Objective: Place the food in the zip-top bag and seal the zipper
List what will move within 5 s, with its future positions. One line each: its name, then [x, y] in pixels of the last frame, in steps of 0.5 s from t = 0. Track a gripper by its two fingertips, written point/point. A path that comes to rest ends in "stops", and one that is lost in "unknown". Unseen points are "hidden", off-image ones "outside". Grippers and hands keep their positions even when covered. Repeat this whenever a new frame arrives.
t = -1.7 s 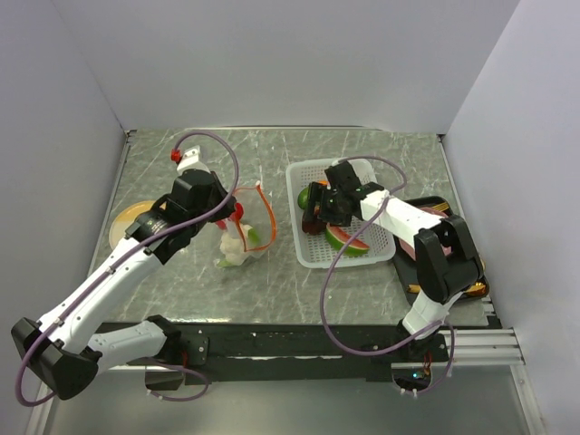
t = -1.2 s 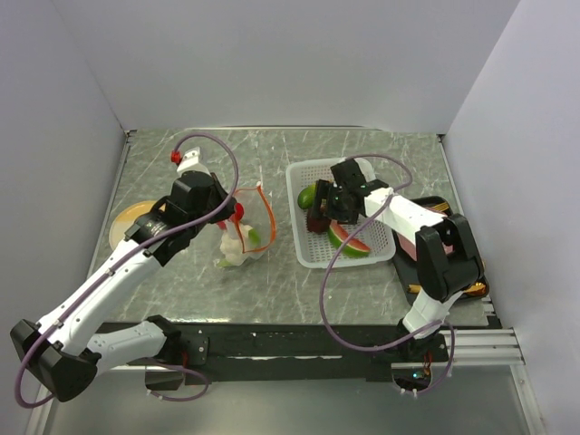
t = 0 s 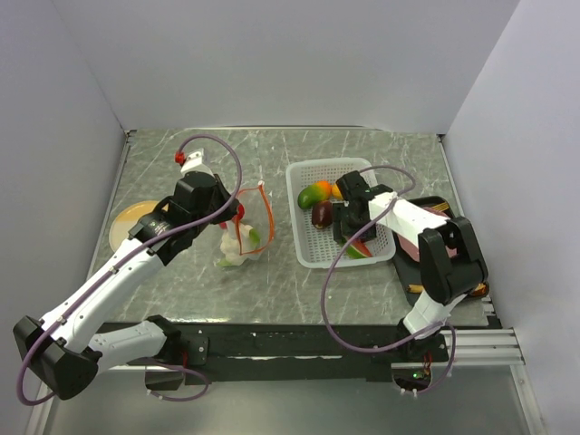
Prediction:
watermelon slice: [355, 240] [353, 238] [345, 232] [334, 221] [311, 205] [277, 203] [260, 204] [259, 215] [256, 223] [253, 229] [253, 230]
robot's right gripper: [340, 242]/[362, 241] [340, 238]/[354, 238] [335, 226]/[346, 227] [334, 214]/[343, 216] [313, 201]/[320, 203] [271, 202]/[276, 204] [262, 197]/[266, 199] [260, 215]/[266, 216] [255, 226]/[262, 225] [249, 231]/[255, 230] [244, 227]/[260, 224]

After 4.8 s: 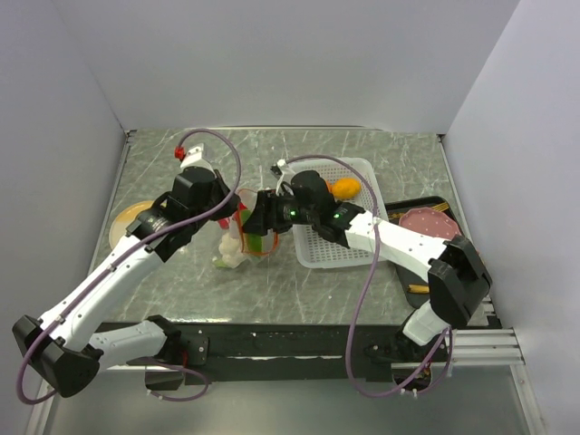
dark red apple: [324, 218] [324, 218] [324, 218] [324, 218] [324, 218] [325, 217] [325, 217] [323, 216] [329, 204] [320, 203] [300, 215]
robot's right gripper: [242, 229]/[256, 226] [269, 220]/[287, 219] [311, 209]/[336, 215] [320, 217]/[346, 223] [317, 214]/[343, 221] [317, 211]/[341, 218] [316, 212]/[337, 217] [313, 211]/[334, 216] [319, 197]/[340, 202] [318, 191]/[338, 197] [297, 209]/[315, 212]

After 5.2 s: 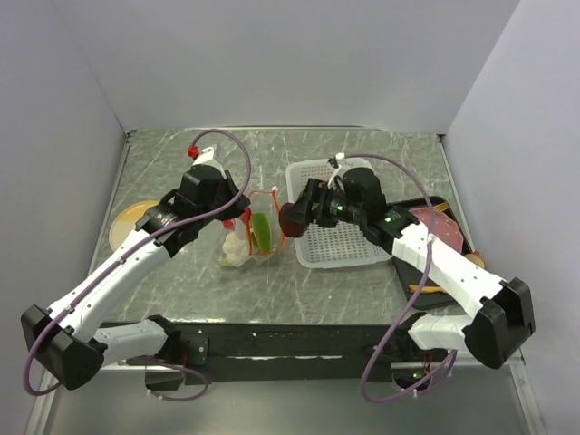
dark red apple: [294, 219] [268, 224] [262, 229] [264, 233] [275, 237] [275, 237] [263, 242] [262, 239] [277, 231] [274, 237] [273, 239]
robot's right gripper: [285, 214]/[303, 217] [259, 219]/[278, 222] [247, 226]/[266, 227] [249, 225]/[271, 225] [274, 213]/[285, 213] [303, 226]/[303, 226] [275, 244]/[275, 244] [253, 229]/[253, 229] [267, 226]/[290, 223] [268, 227]/[292, 225] [268, 235]/[289, 234]

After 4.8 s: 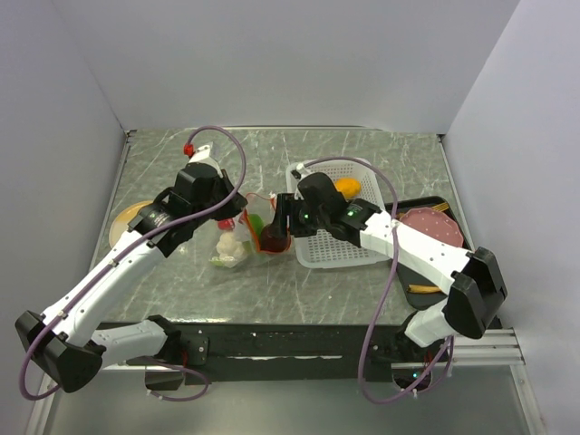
clear zip-top bag with orange zipper: [247, 231] [247, 231] [247, 231] [247, 231] [254, 207] [234, 219] [246, 226] [249, 227] [249, 227] [206, 207] [228, 224]
watermelon slice: [257, 234] [257, 234] [257, 234] [257, 235] [273, 216] [247, 235] [263, 243] [267, 245] [267, 245] [211, 216] [238, 235]
dark red apple: [274, 237] [273, 240] [273, 240] [268, 243] [244, 221] [217, 220] [241, 218] [248, 217] [247, 217] [201, 190] [227, 213]
white cauliflower: [231, 248] [230, 248] [230, 248] [229, 248] [280, 225] [243, 247] [248, 251] [249, 252] [249, 252] [180, 225] [208, 243]
bright red toy food: [230, 219] [231, 219] [231, 219] [233, 219] [259, 196] [240, 211] hidden hidden hidden hidden [211, 225]
robot's left gripper: [245, 200]/[246, 200] [246, 200]/[246, 200] [246, 200]/[246, 200] [246, 200]/[246, 200] [218, 183]/[220, 183] [200, 184]/[201, 184] [198, 195]/[225, 187] [201, 208]/[224, 200] [215, 201]/[215, 201] [201, 174]/[201, 174] [226, 207]/[226, 207]
robot's right gripper: [270, 231]/[287, 230] [280, 222]/[296, 222] [277, 219]/[288, 219] [280, 229]/[280, 229] [255, 190]/[255, 190] [242, 199]/[242, 199] [256, 222]/[256, 222] [257, 219]/[257, 219] [258, 218]/[258, 218] [243, 205]/[243, 205] [262, 215]/[263, 215]

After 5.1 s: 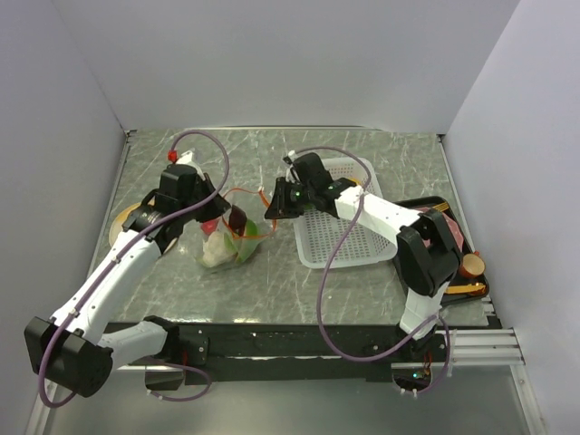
green and orange mango: hidden [315, 195] [315, 195] [315, 196] [314, 197] [314, 200] [315, 204] [312, 201] [280, 213] [261, 215] [256, 217]
robot's right gripper: [265, 216]/[270, 217] [292, 189]/[308, 193] [311, 195]/[330, 204] [311, 191]/[329, 201] [309, 187]/[327, 197] [308, 193]/[324, 201] [309, 199]/[323, 207] [309, 192]/[324, 198] [268, 214]/[282, 215] [253, 199]/[267, 199] [249, 221]/[264, 220]

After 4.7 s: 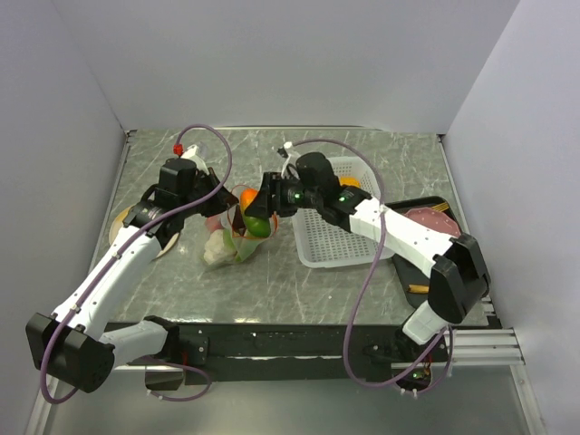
green and orange mango: [255, 213] [257, 220] [252, 226] [251, 229] stops
yellow-orange citrus fruit: [346, 187] [346, 187] [346, 187] [346, 187] hidden hidden [344, 188] [343, 188] [343, 189] [338, 192] [324, 202]
robot's right gripper: [247, 211]/[261, 210] [248, 220]/[264, 219] [244, 215]/[264, 213] [259, 207]/[281, 206] [314, 189]/[339, 198] [318, 180]/[345, 189] [328, 180]/[352, 192] [333, 176]/[355, 191] [336, 179]/[358, 193] [336, 185]/[351, 192] [315, 199]/[334, 201]

